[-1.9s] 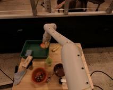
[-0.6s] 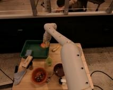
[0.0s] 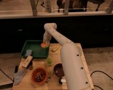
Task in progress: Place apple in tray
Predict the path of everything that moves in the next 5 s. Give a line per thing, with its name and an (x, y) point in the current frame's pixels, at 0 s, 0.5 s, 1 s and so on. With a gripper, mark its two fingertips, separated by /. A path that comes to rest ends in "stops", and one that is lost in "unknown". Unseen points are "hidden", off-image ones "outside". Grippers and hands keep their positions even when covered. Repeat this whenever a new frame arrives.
red-yellow apple: (43, 45) (44, 45) (44, 45) (43, 45) (43, 46) (44, 49) stops
robot's right gripper: (45, 46)/(44, 44) (45, 46)/(44, 44) (45, 46)/(44, 44) (46, 48)/(43, 42) (46, 49)/(41, 41) stops

